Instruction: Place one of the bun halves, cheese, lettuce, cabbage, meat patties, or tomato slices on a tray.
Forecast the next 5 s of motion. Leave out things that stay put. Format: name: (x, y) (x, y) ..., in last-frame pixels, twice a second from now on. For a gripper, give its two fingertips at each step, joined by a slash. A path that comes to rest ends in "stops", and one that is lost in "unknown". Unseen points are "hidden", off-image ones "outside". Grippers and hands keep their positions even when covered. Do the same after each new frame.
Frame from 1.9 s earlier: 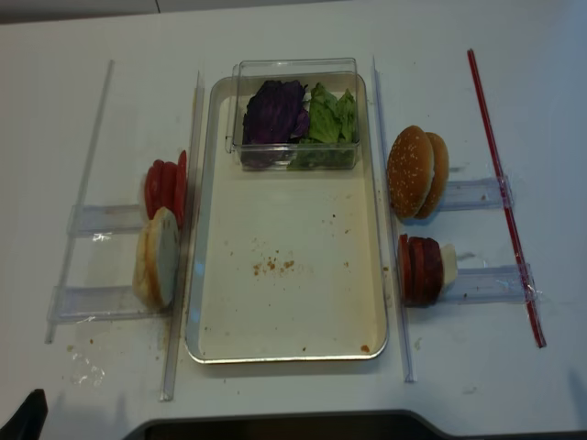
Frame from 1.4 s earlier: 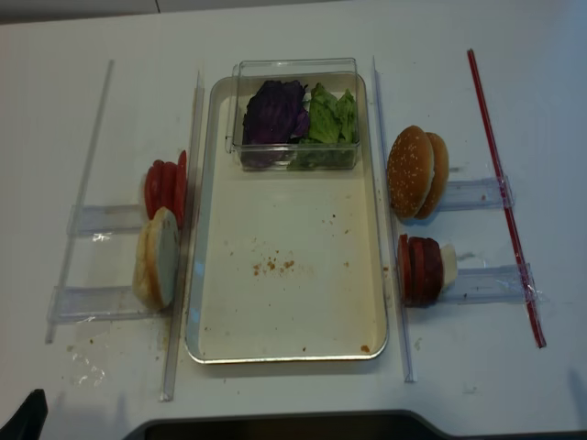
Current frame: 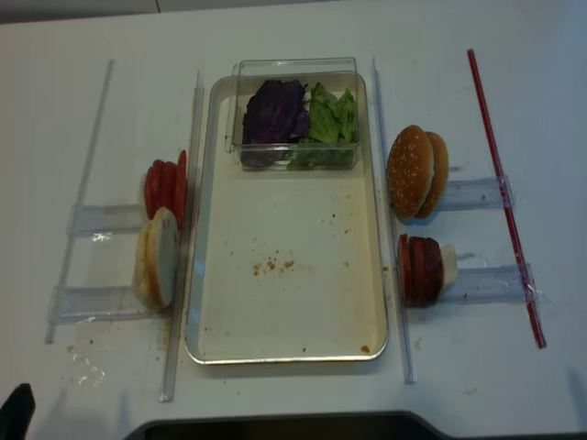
black gripper: (27, 385)/(0, 379) (28, 363)/(0, 355) (31, 341)/(0, 332) (40, 314)/(0, 306) (74, 279)/(34, 272) (97, 261)/(58, 257) (118, 245)/(79, 247) (139, 231)/(100, 237) (161, 235)/(126, 233) (162, 221)/(128, 220) (168, 222)/(136, 220)

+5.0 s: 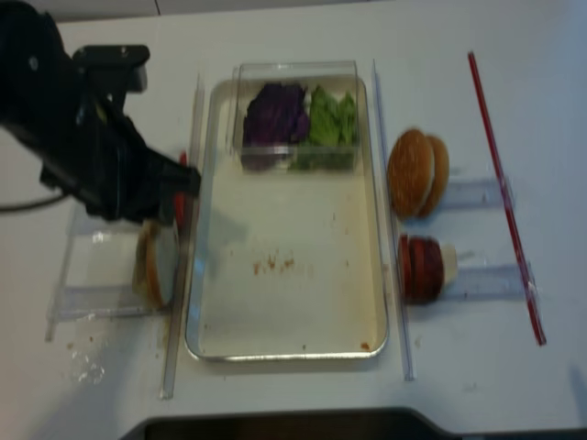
black gripper: (168, 222)/(136, 220) (176, 231)/(145, 231) (183, 242)/(151, 242) (183, 251)/(150, 249) (177, 252)/(148, 249) (168, 252)/(145, 249) (161, 252)/(143, 249) (161, 252)/(143, 249) (160, 252)/(141, 249) stops

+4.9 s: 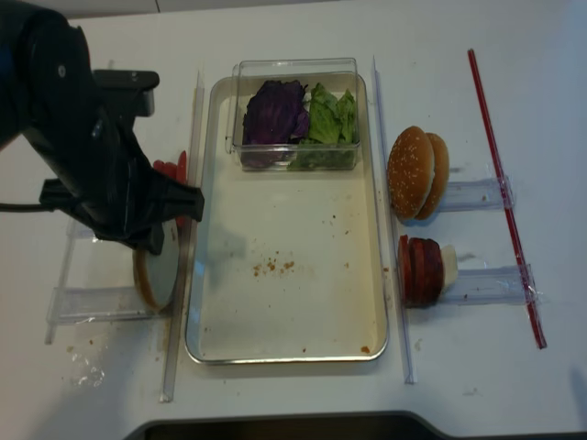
plain bun half: (157, 260) (159, 249) (187, 220) (209, 194) (237, 204) (264, 215) (292, 226) (291, 228) (291, 235) (289, 237) (289, 232)
black gripper: (157, 251)/(138, 248) (157, 242)/(138, 240) (182, 213)/(164, 212) (202, 188)/(184, 190) (230, 197)/(212, 200) (258, 207)/(240, 212) (286, 216)/(268, 224) (284, 218)/(266, 225) stops

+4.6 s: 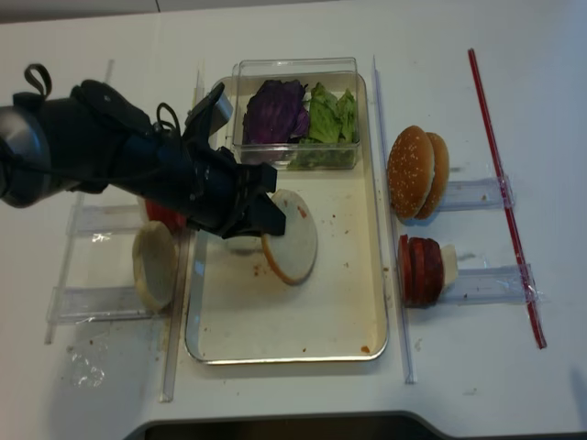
plain bun half: (289, 237) (289, 229) (291, 233) (292, 237) (292, 243) (295, 247) stops
black gripper: (283, 226)/(266, 233) (283, 220)/(265, 227) (284, 223)/(267, 231) (283, 229)/(266, 236) (292, 226)/(262, 240) (292, 226)/(258, 241) (292, 225)/(258, 239) (291, 207)/(256, 217) (273, 185)/(236, 187) (245, 179)/(205, 175) (198, 180)/(156, 173)

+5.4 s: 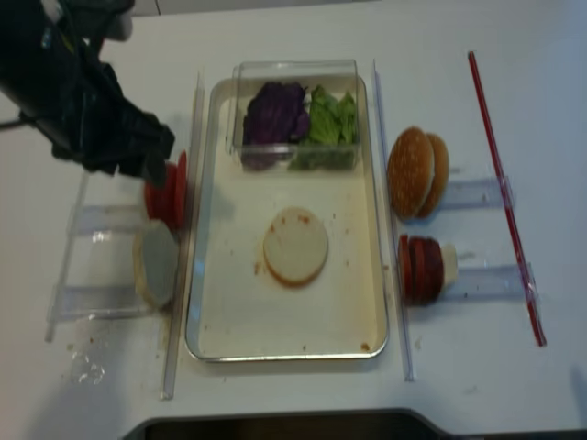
black gripper: (160, 181)/(117, 172) (130, 178)/(85, 168) (107, 182)/(66, 185) (92, 201)/(57, 224) (89, 264)/(52, 291) (88, 314)/(43, 322) (90, 337)/(34, 325) (85, 342)/(27, 330) (70, 344)/(11, 331) (53, 352)/(0, 341) (46, 370)/(0, 363)

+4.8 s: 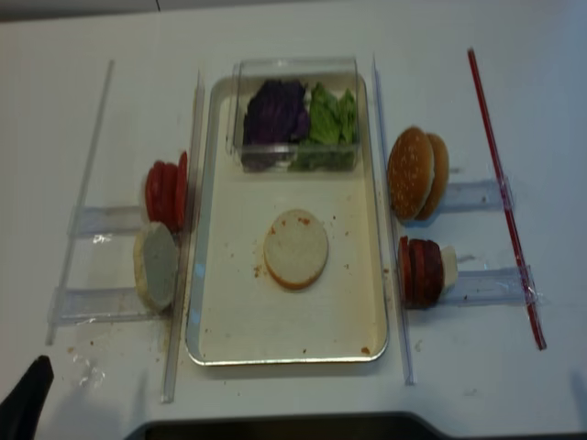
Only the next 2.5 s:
black gripper: (45, 357)/(0, 349) (49, 398)/(0, 392) (40, 397)/(0, 392) stops

